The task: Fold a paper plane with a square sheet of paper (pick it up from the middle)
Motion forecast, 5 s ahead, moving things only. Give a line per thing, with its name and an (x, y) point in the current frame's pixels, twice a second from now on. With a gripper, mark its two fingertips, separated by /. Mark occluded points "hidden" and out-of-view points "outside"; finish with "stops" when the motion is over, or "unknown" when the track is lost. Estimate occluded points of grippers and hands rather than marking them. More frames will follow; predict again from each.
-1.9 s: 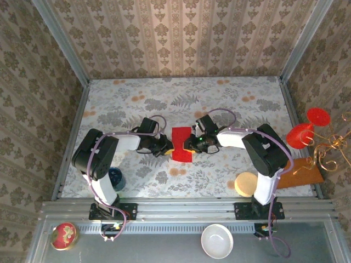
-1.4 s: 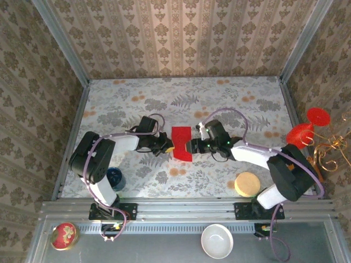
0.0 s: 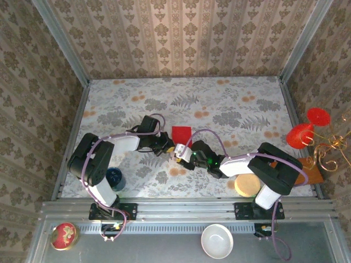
red sheet of paper: (182, 141) (182, 141) (178, 145) (174, 150) stops
robot's left gripper: (175, 147)/(175, 147) (175, 148)/(175, 148) (164, 140)/(167, 137) (173, 143)/(176, 142) (174, 145)/(176, 144) (175, 145)/(176, 144) (175, 145)/(176, 145) (175, 145)/(176, 145) (174, 143)/(177, 141) (174, 148)/(176, 147) (174, 148)/(175, 148)
robot's right gripper: (178, 157)/(181, 151) (179, 155)/(181, 152) (178, 157)/(178, 157) (176, 164)/(176, 164) (179, 162)/(180, 162) (182, 158)/(183, 158) stops

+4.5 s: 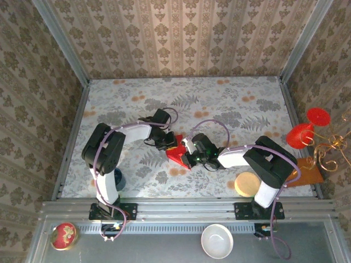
robot's left gripper: (174, 148)/(176, 147) (174, 148)/(175, 148) (174, 148)/(175, 148) (174, 148)/(175, 148) (174, 148)/(176, 147) (167, 146)/(170, 144) (173, 153)/(174, 153) (174, 154)/(175, 153) (173, 156)/(174, 155) stops

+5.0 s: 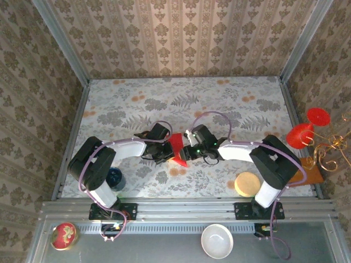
robot's left gripper: (172, 158)/(172, 157) (172, 158)/(172, 157) (172, 158)/(173, 157) (172, 158)/(173, 157) (172, 157)/(174, 156) (173, 157)/(174, 156) (173, 157)/(174, 156) (172, 151)/(174, 150) (175, 156)/(176, 156) (169, 154)/(171, 153) (172, 147)/(173, 147)
robot's right gripper: (182, 154)/(188, 151) (186, 155)/(189, 155) (178, 161)/(178, 161) (179, 163)/(179, 163) stops

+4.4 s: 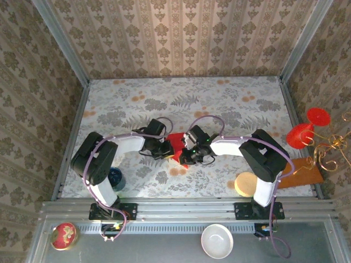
robot's left gripper: (171, 155)/(173, 155) (167, 146)/(168, 146) (174, 153)/(175, 153) (173, 154)/(174, 154) (173, 154)/(174, 153) (174, 154)/(174, 153) (177, 153)/(178, 153) (179, 158)/(180, 158) (174, 156)/(175, 156) (159, 147)/(161, 146) (164, 156)/(169, 152)
robot's right gripper: (182, 163)/(182, 163) (181, 163)/(182, 163) (181, 163)/(181, 163) (183, 163)/(183, 163) (192, 170)/(192, 170) (184, 162)/(184, 162) (185, 163)/(185, 163) (185, 163)/(185, 163) (186, 164)/(186, 164) (186, 162)/(186, 162) (181, 154)/(184, 154)

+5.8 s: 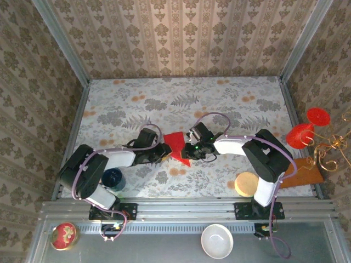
robot's left gripper: (168, 155)/(171, 152) (171, 153)/(174, 150) (170, 149)/(172, 147) (172, 147)/(172, 147) (172, 139)/(172, 138) (172, 141)/(172, 141) (172, 142)/(172, 142) (172, 142)/(172, 142) (162, 141)/(166, 136) (150, 146)/(155, 140) (163, 151)/(169, 146)
robot's right gripper: (183, 156)/(186, 156) (183, 156)/(186, 156) (183, 156)/(186, 156) (182, 152)/(187, 152) (182, 155)/(188, 151) (179, 154)/(185, 150) (180, 153)/(184, 150) (181, 153)/(184, 150) (183, 154)/(184, 154) (180, 157)/(181, 157) (178, 158)/(178, 158)

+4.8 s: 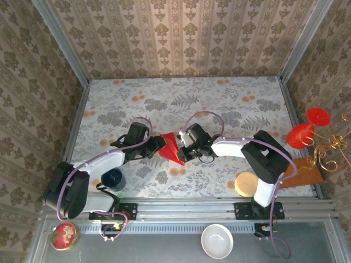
robot's left gripper: (159, 149)/(165, 144) (165, 152)/(171, 148) (166, 154)/(172, 149) (167, 151)/(173, 148) (166, 153)/(173, 149) (166, 154)/(174, 150) (166, 154)/(175, 150) (166, 154)/(175, 150) (166, 155)/(175, 150) (167, 153)/(175, 149) (166, 138)/(173, 135)

